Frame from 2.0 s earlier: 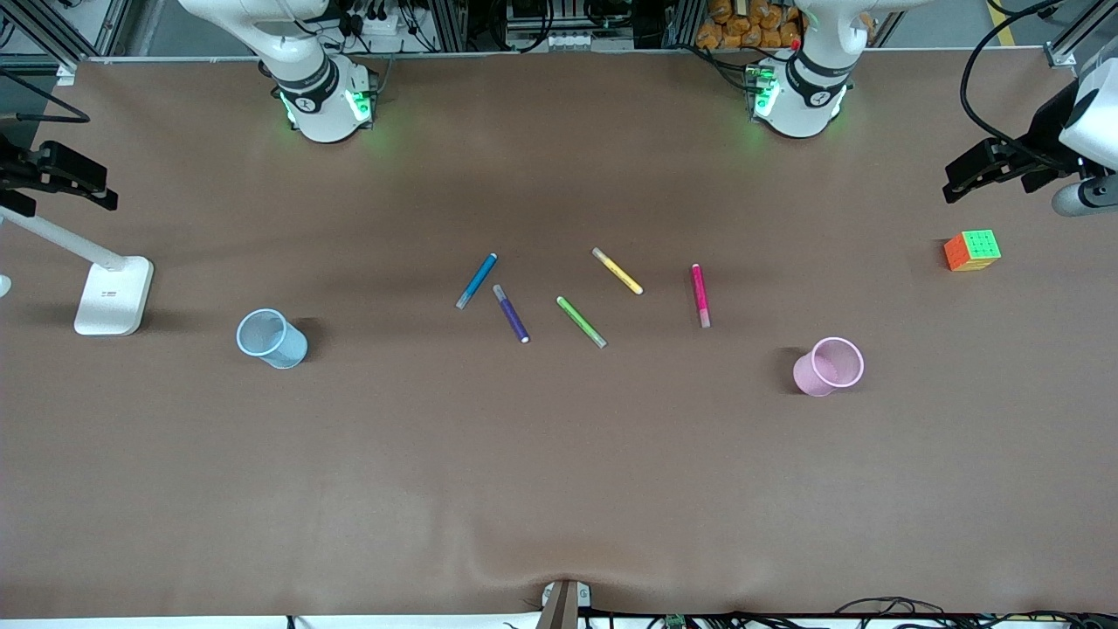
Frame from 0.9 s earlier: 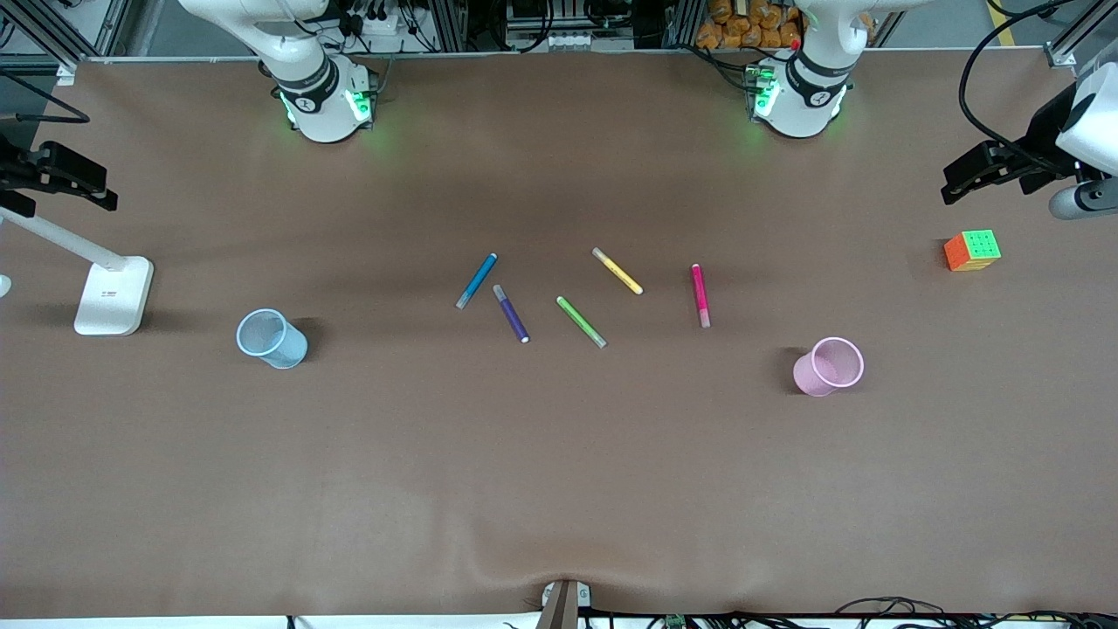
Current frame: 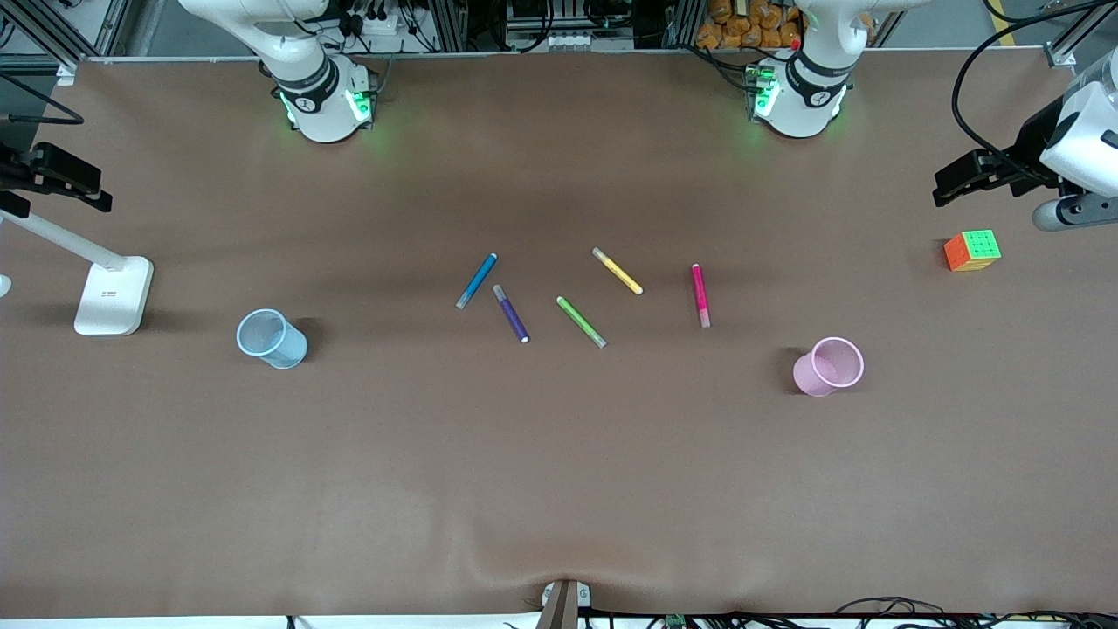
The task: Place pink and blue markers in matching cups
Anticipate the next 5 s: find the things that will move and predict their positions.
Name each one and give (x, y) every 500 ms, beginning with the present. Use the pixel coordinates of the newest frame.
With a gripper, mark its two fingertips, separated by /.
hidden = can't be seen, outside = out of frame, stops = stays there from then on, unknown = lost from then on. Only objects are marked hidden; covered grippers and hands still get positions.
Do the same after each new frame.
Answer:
robot's left gripper: (941, 203)/(1012, 193) (938, 205)/(1009, 195) (932, 208)/(1003, 199) (844, 243)/(908, 235) (757, 286)/(812, 278) (705, 303)/(752, 294) (691, 310)/(734, 300) (695, 309)/(724, 302) (695, 312)/(718, 307) stops
robot's right gripper: (31, 211)/(107, 204) (27, 211)/(103, 205) (28, 215)/(103, 210) (29, 217)/(104, 212) (48, 240)/(120, 235) (88, 293)/(149, 292) (163, 292)/(218, 302) (248, 286)/(297, 304) (347, 282)/(389, 308) (428, 271)/(466, 295) (451, 288)/(476, 303)

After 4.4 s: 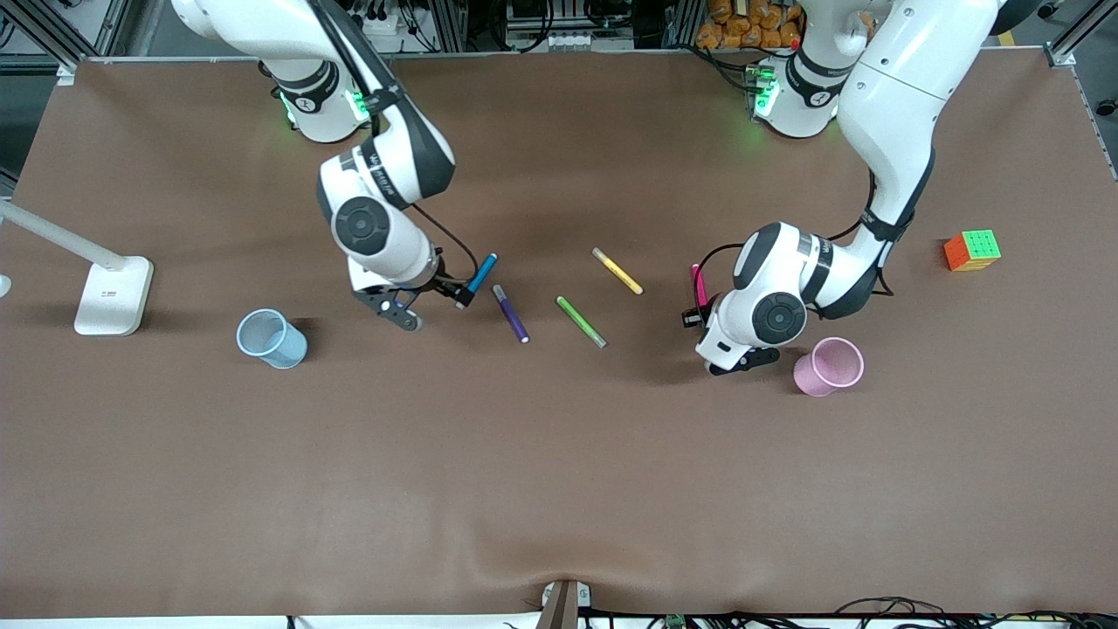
blue marker: (477, 281) (478, 281) (478, 281) (433, 294) (360, 313) (288, 333) (255, 343) (239, 349) (252, 346) (264, 343) (269, 342)
pink marker: (701, 295) (700, 296) (699, 297) (725, 301) (767, 308) (808, 314) (836, 328) (858, 346) (869, 355) (874, 362) (877, 363)
robot's left gripper: (696, 313)/(715, 309) (696, 315)/(712, 311) (699, 314)/(707, 312) (700, 318)/(708, 316) (738, 321)/(746, 318) (807, 334)/(816, 330) (861, 358)/(870, 353) (870, 368)/(880, 363) (882, 376)/(891, 372) (884, 383)/(894, 379) (888, 384)/(897, 380)
robot's right gripper: (424, 272)/(463, 296) (448, 287)/(474, 302) (458, 293)/(474, 302) (458, 301)/(465, 305) (385, 336)/(393, 339) (271, 359)/(281, 361) (233, 367)/(243, 367) (220, 368)/(230, 369) (237, 363)/(247, 364) (238, 366)/(249, 366) (208, 358)/(255, 363)

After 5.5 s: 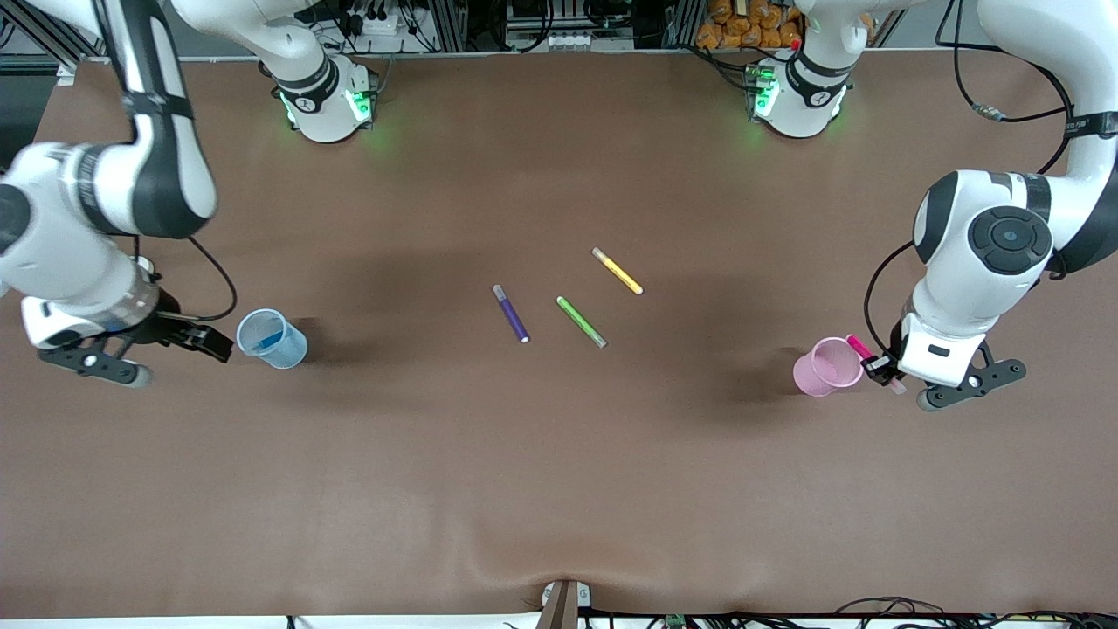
pink marker: (875, 363) (870, 365) (863, 368) (861, 369) (859, 370) (855, 370) (846, 370) (838, 370) stops
robot's left gripper: (885, 382)/(895, 379) (880, 383)/(889, 379) (873, 386)/(882, 383) (868, 392)/(878, 390) (867, 388)/(877, 385) (866, 386)/(875, 384) (857, 385)/(866, 382) (849, 388)/(871, 381) (853, 395)/(903, 378) (863, 390)/(917, 371) (865, 384)/(921, 363)
robot's right gripper: (171, 342)/(224, 357) (133, 319)/(186, 338) (80, 307)/(132, 316) (73, 292)/(129, 298) (70, 290)/(130, 295) (61, 282)/(122, 286) (36, 244)/(106, 242) (37, 207)/(109, 206) stops

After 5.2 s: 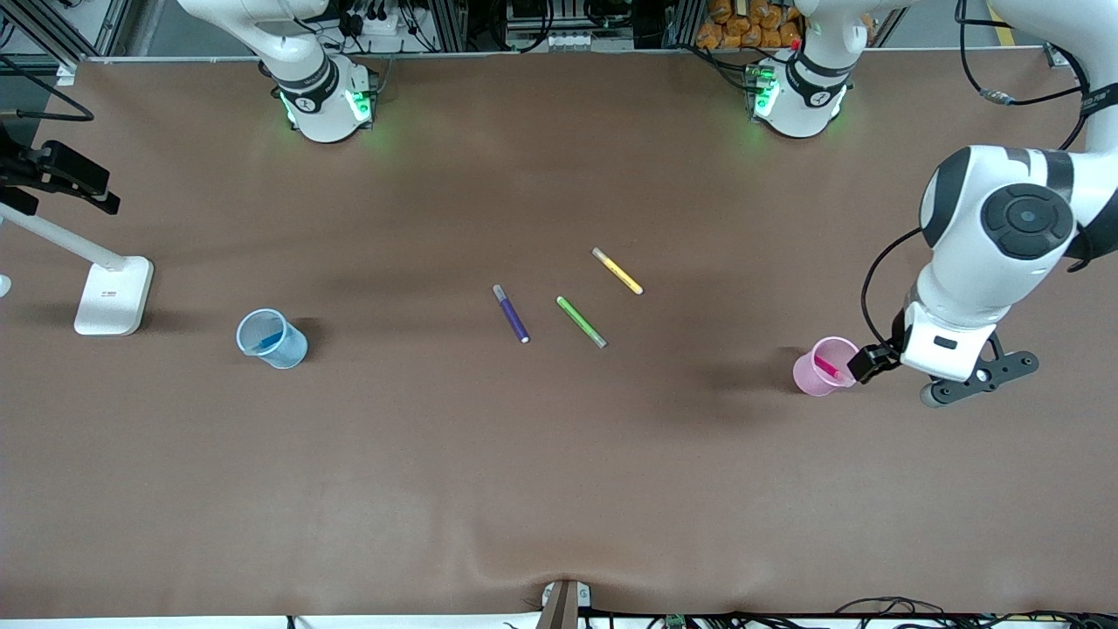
robot's left gripper: (866, 380)/(921, 359) (872, 368)/(929, 347) (883, 352)/(943, 332) (901, 341)/(961, 323) (907, 327)/(969, 310) (928, 318)/(993, 303) (943, 286)/(1013, 275) (967, 236)/(1043, 229) (955, 189)/(1030, 182) (945, 161)/(1018, 156) (948, 163)/(1023, 159)

